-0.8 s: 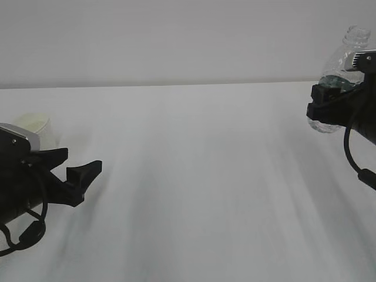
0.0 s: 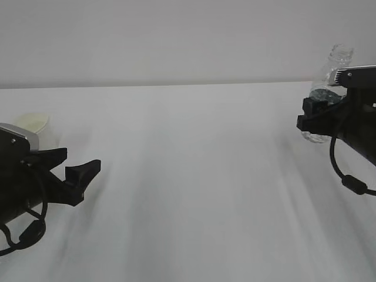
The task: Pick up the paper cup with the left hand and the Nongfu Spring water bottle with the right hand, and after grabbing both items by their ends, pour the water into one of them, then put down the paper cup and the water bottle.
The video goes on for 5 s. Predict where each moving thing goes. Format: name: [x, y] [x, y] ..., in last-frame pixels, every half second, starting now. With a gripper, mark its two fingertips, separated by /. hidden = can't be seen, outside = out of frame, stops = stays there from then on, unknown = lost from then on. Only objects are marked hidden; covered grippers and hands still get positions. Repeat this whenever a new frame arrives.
clear water bottle with green label: [327, 96] [314, 99] [304, 105] [300, 110] [299, 113] stops
robot's left gripper: [69, 155]/[97, 164] [69, 155]/[97, 164] [69, 155]/[97, 164] [69, 155]/[97, 164] [69, 155]/[97, 164] [69, 155]/[97, 164] [68, 154]/[95, 163] [61, 132]/[90, 141] [31, 86]/[65, 95] outside/[22, 69] outside
robot's right gripper: [306, 106]/[332, 103] [297, 109]/[321, 105] [289, 114]/[312, 110] [286, 119]/[308, 116] [278, 120]/[308, 115] [283, 124]/[315, 118] [293, 131]/[327, 124] [306, 119]/[342, 112] [321, 99]/[360, 93] [346, 77]/outside [374, 77]/outside

